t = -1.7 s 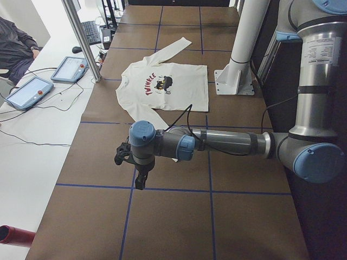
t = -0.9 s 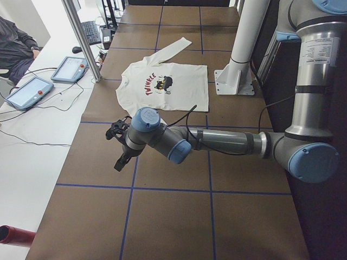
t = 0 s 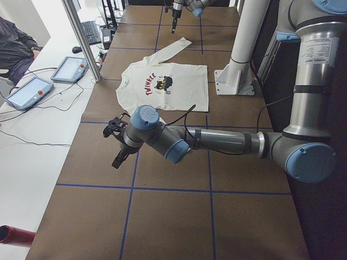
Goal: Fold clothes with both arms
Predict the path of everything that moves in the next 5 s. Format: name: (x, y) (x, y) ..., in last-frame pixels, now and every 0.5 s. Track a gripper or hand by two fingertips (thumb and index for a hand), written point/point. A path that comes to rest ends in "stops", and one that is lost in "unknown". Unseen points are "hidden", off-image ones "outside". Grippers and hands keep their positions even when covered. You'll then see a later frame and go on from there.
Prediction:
robot's right gripper: (172, 34)/(172, 31) (181, 37)/(181, 34) (183, 39)/(183, 37) (184, 40)/(184, 38) (183, 39)/(183, 39) (178, 36)/(178, 36) (164, 35)/(164, 35) (148, 39)/(148, 39) (142, 64)/(142, 64) (144, 82)/(144, 82) (142, 85)/(144, 80)

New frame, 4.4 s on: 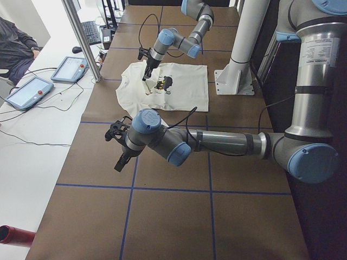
robot's left gripper: (119, 168)/(131, 152) (117, 164)/(129, 149) (111, 152)/(124, 137) (128, 139)/(140, 128) (149, 145)/(160, 135) (171, 148)/(181, 139) (179, 151)/(189, 143) (180, 151)/(189, 144) (182, 151)/(190, 145) (184, 149)/(185, 148) (174, 141)/(175, 140)
robot's right gripper: (143, 80)/(143, 80) (143, 86)/(144, 81) (137, 73)/(139, 64) (136, 44)/(136, 37) (148, 25)/(145, 19) (163, 16)/(159, 11) (165, 15)/(162, 10) stops

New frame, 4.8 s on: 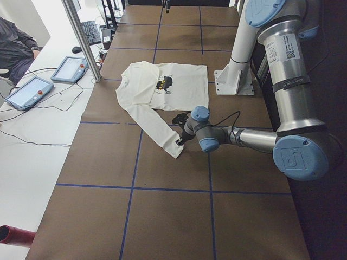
cream long-sleeved printed shirt: (160, 93) (160, 91) (161, 89) (161, 87) stops
robot's left gripper: (181, 144)/(181, 144) (156, 127)/(156, 127) (133, 95)/(134, 94) (132, 63)/(133, 63) (152, 60)/(152, 60) (157, 62)/(157, 61) (157, 59)/(160, 53) (148, 62)/(154, 54) (129, 74)/(139, 68) (116, 86)/(129, 80) (116, 87)/(129, 82)
robot's right gripper: (167, 14)/(164, 8) (167, 13)/(164, 8) (167, 12)/(163, 7) (166, 12)/(163, 6) (166, 11)/(163, 6) (166, 11)/(163, 5) (165, 11)/(162, 5) (161, 18)/(156, 13) (159, 34)/(154, 29) (156, 57)/(153, 49) (156, 73)/(153, 63)

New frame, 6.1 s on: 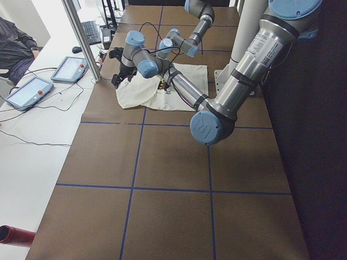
hand on the right: (35, 55)/(36, 58) (33, 52)/(36, 57) (34, 52)/(36, 57) (34, 53)/(35, 57) (39, 48)/(41, 51) (43, 44)/(46, 46) (40, 47)/(42, 49) (38, 49)/(39, 52) (36, 50)/(37, 54) outside outside
robot's left gripper: (117, 88)/(129, 82) (117, 88)/(129, 82) (117, 88)/(129, 82) (120, 91)/(131, 83) (142, 97)/(149, 86) (169, 98)/(172, 86) (194, 106)/(193, 95) (205, 109)/(204, 104) (207, 112)/(206, 107) stops
robot's right gripper: (157, 75)/(154, 67) (155, 73)/(152, 65) (151, 63)/(147, 55) (153, 57)/(150, 49) (168, 52)/(167, 46) (188, 57)/(190, 53) (201, 59)/(203, 55) stops

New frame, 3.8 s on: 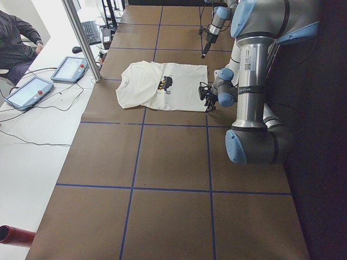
hand on the left: outside outside outside (16, 35)/(23, 40) outside outside outside outside (9, 53)/(9, 57) (10, 54)/(11, 58) (11, 55)/(12, 59)
hand on the right: (36, 50)/(37, 54) outside outside outside outside (30, 44)/(33, 48) (29, 47)/(34, 49) (24, 46)/(29, 48) (19, 43)/(22, 47) (20, 45)/(24, 49) (22, 47)/(25, 50)
robot's left gripper: (207, 111)/(205, 106) (207, 112)/(206, 108) (208, 112)/(207, 108) (209, 113)/(208, 109) (208, 110)/(208, 109) (208, 106)/(208, 106) (208, 104)/(208, 104) (208, 104)/(208, 104) (208, 104)/(208, 104) (208, 104)/(208, 104) (208, 101)/(208, 101)
robot's right gripper: (202, 59)/(204, 55) (202, 58)/(204, 55) (202, 58)/(204, 55) (202, 58)/(204, 55) (202, 59)/(204, 55) (204, 61)/(206, 58) (205, 65)/(207, 62) (205, 67)/(207, 64) (204, 68)/(206, 65) (204, 68)/(205, 66) (202, 65)/(202, 65)

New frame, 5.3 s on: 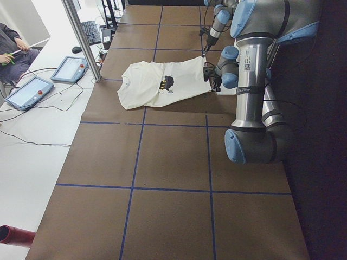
robot's left gripper: (212, 91)/(212, 91) (221, 70)/(221, 70) (207, 70)/(207, 70) (177, 77)/(177, 77) (156, 89)/(156, 89) (149, 99)/(149, 99) (148, 101)/(148, 101) (148, 102)/(149, 99) (155, 102)/(160, 92) (173, 107)/(176, 97) (181, 107)/(184, 99)
robot's right gripper: (203, 57)/(203, 57) (210, 37)/(211, 37) (202, 37)/(202, 37) (179, 43)/(179, 43) (163, 52)/(163, 52) (158, 58)/(158, 57) (156, 60)/(156, 60) (154, 60)/(155, 58) (152, 56)/(154, 50) stops

